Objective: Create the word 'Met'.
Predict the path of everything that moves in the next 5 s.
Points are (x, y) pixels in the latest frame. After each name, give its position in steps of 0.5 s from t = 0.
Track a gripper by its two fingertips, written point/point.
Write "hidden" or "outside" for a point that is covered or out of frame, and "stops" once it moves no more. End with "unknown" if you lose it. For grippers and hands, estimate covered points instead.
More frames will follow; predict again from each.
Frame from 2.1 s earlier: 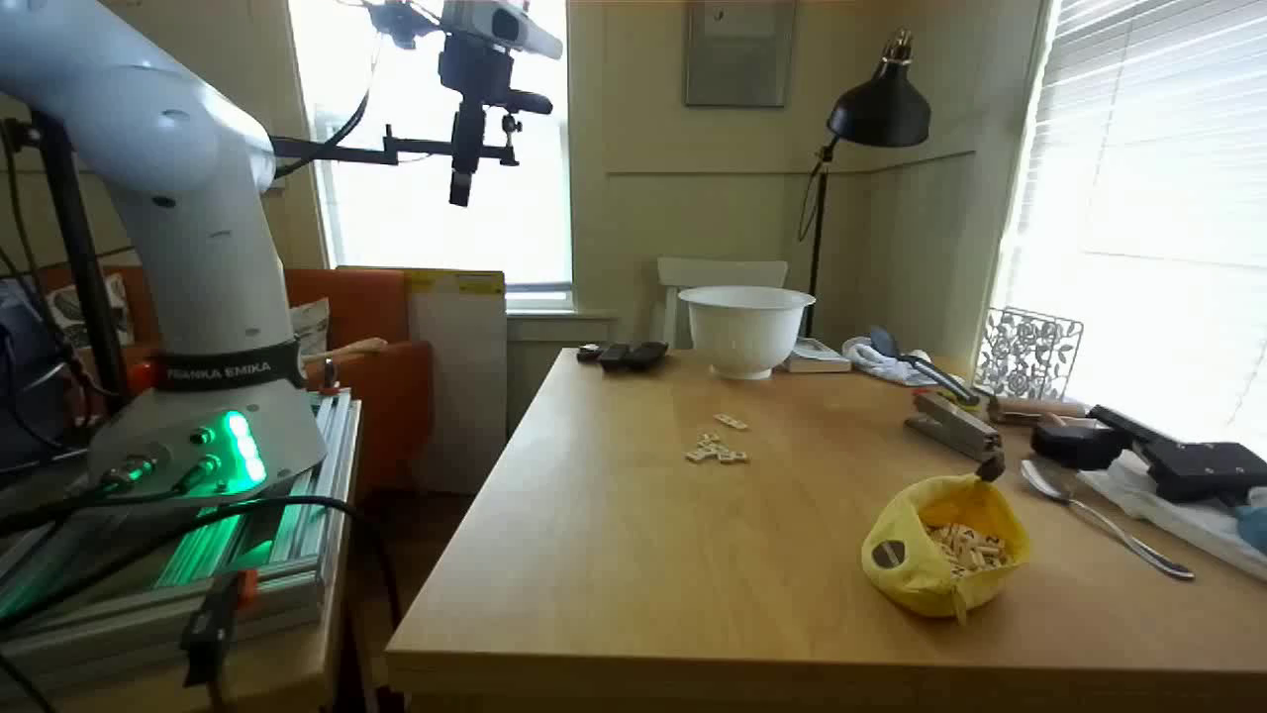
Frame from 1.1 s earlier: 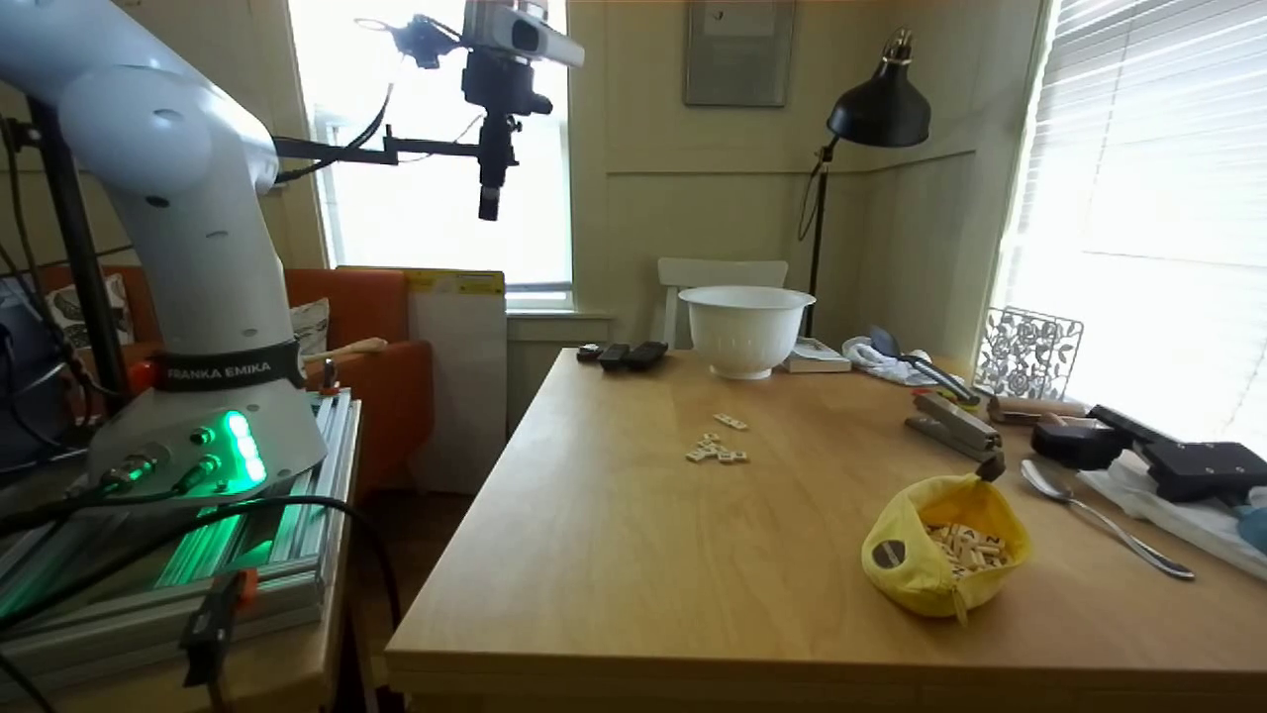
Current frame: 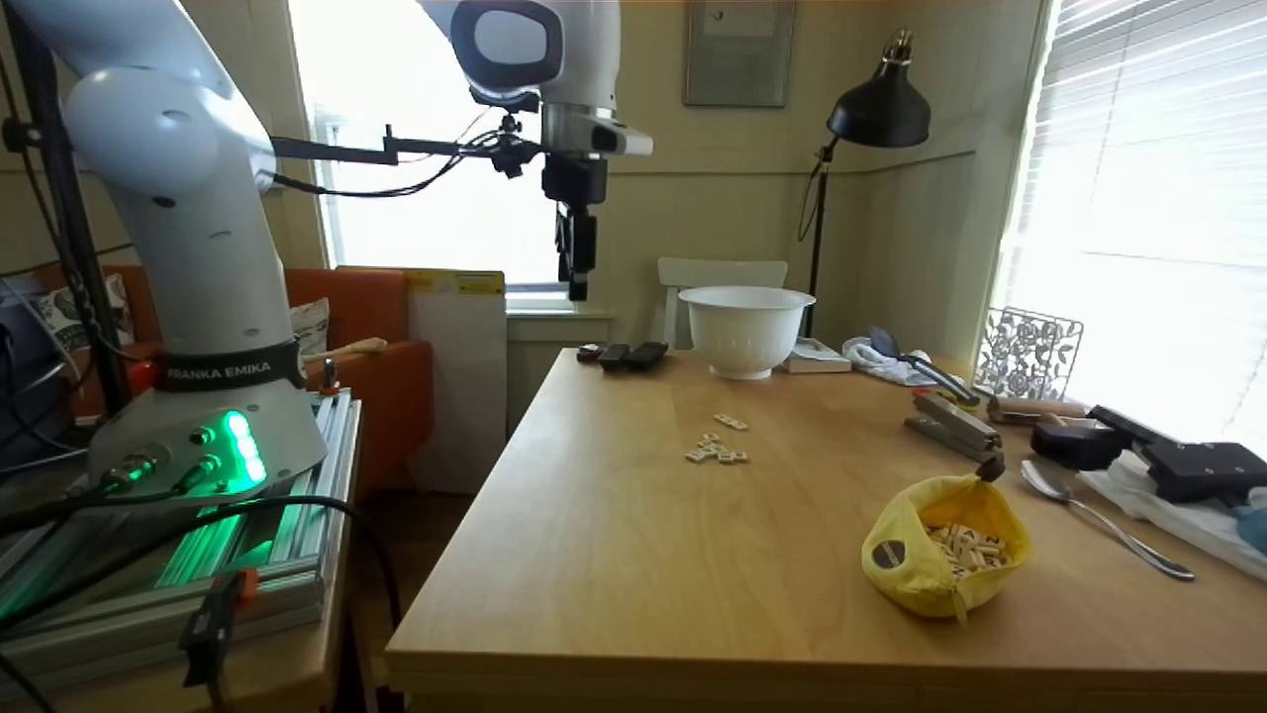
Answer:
gripper: (581, 300)/(570, 283) (604, 325)/(589, 307) (615, 333)/(600, 315) (616, 333)/(600, 315) (644, 336)/(623, 316) (672, 349)/(641, 331) (692, 366)/(657, 349) (706, 375)/(670, 359) (708, 387)/(686, 376) (706, 391)/(705, 390) (716, 396)/(716, 396)

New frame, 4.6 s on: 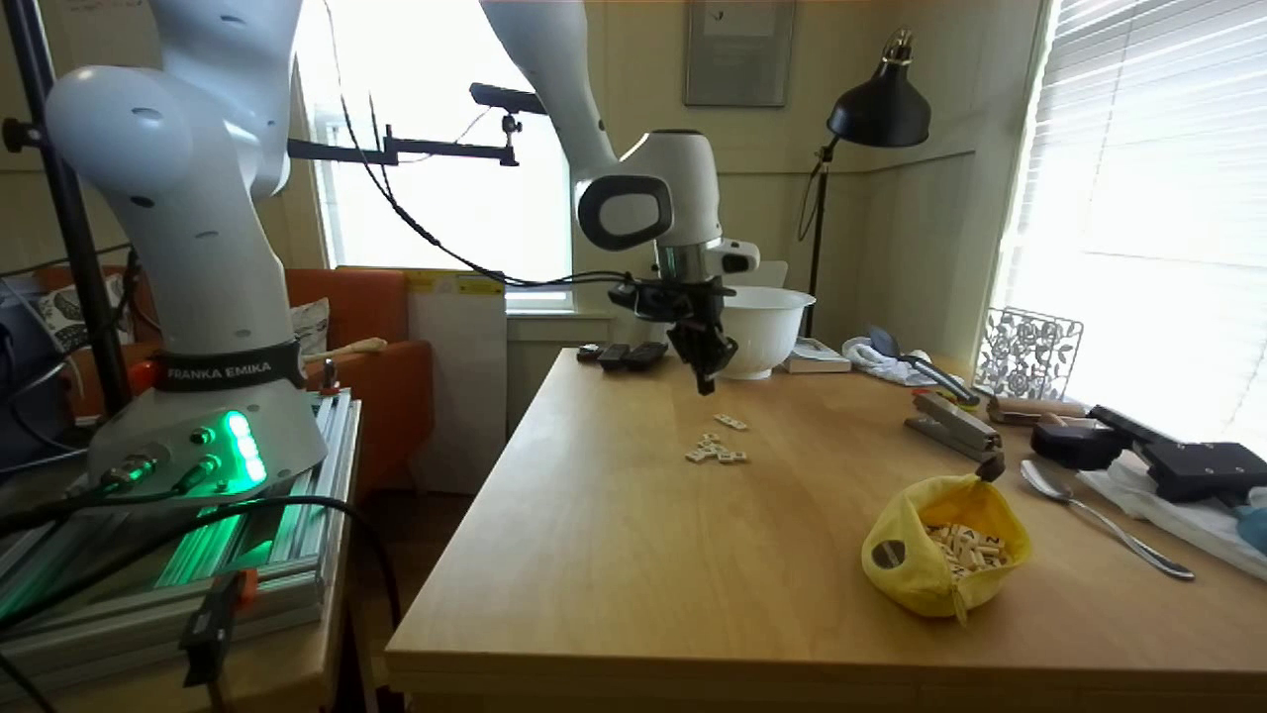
gripper: (708, 391)/(708, 391) (718, 397)/(718, 397) (720, 402)/(720, 402) (723, 408)/(723, 407) (727, 411)/(726, 411) (726, 415)/(725, 415) (723, 418)/(723, 418) (723, 420)/(723, 420) (720, 423)/(719, 423) (721, 409)/(721, 409) (730, 403)/(730, 403)

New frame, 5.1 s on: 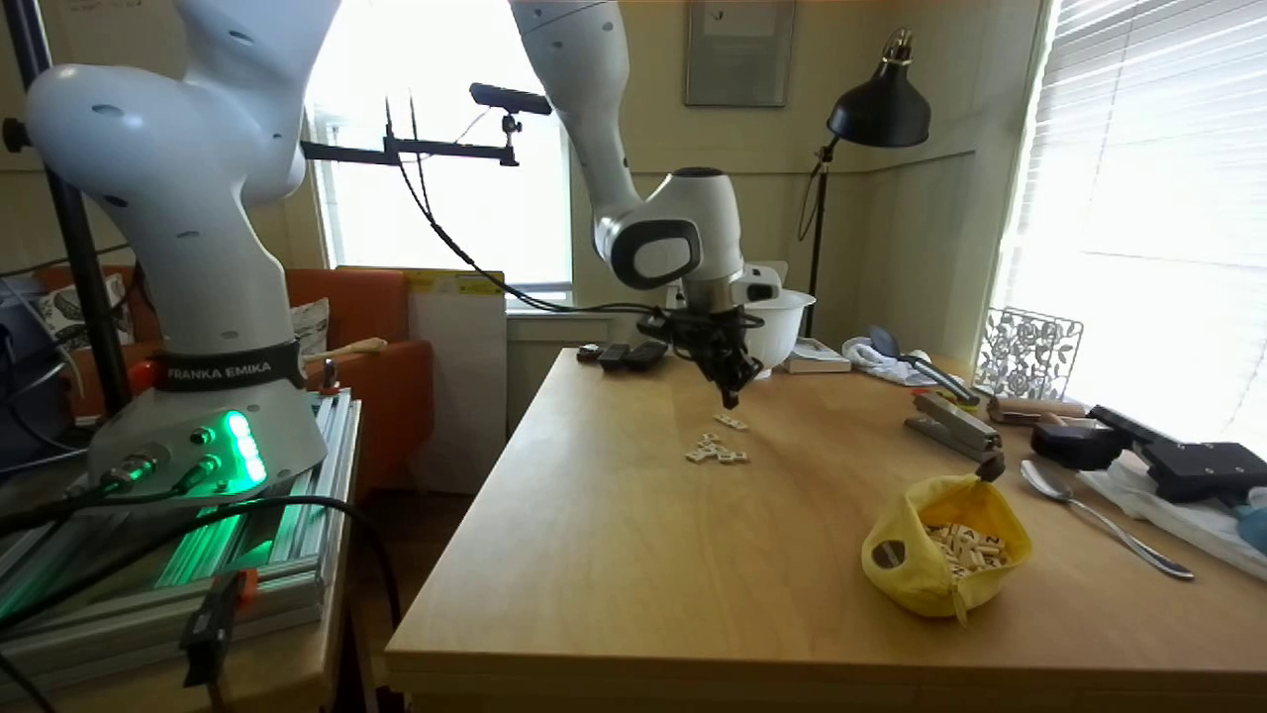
cream letter tile: (731, 422) (731, 422) (729, 423) (725, 424) (716, 425) (705, 427) (694, 429) (683, 431) stops
gripper: (732, 404)/(732, 404) (730, 413)/(729, 413) (728, 417)/(727, 417) (728, 420)/(728, 420) (721, 422)/(721, 422) (702, 425)/(702, 425) (685, 428)/(685, 428) (681, 421)/(681, 420) (693, 393)/(692, 393) (698, 395)/(698, 395) (702, 404)/(702, 404)

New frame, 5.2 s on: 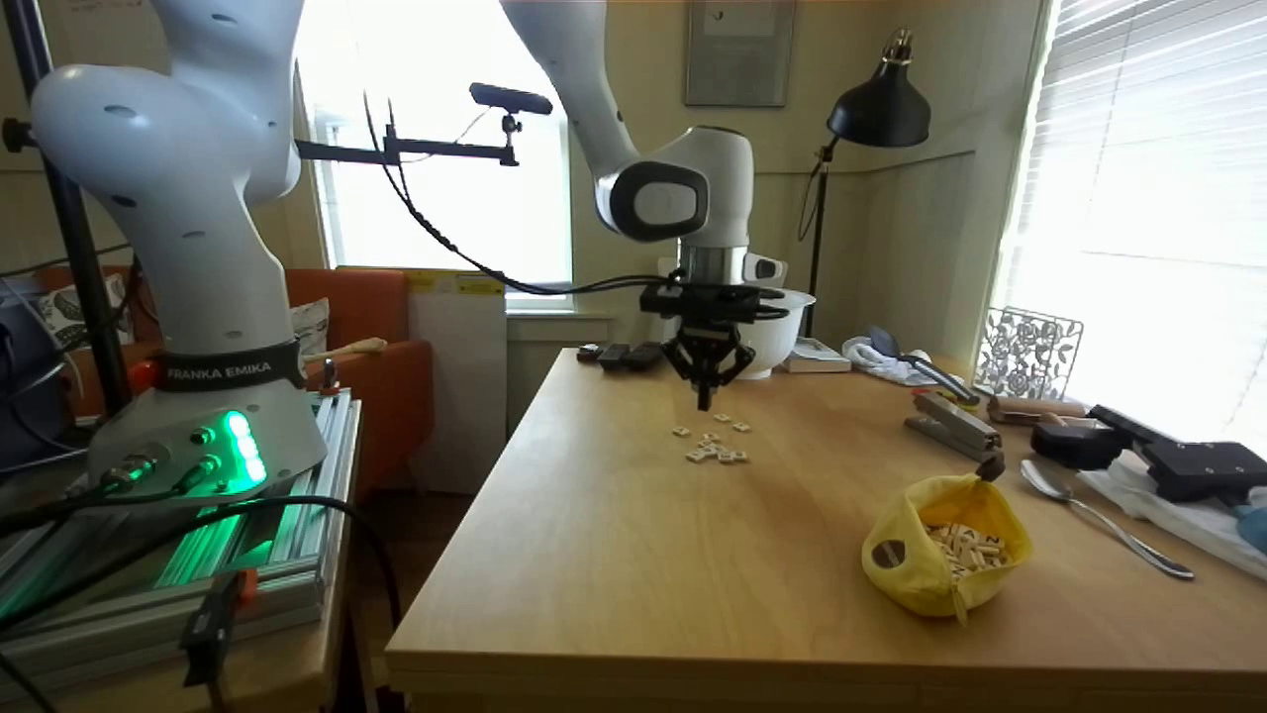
gripper: (706, 408)/(705, 408) (711, 419)/(710, 419) (705, 428)/(704, 428) (708, 430)/(708, 430) stops

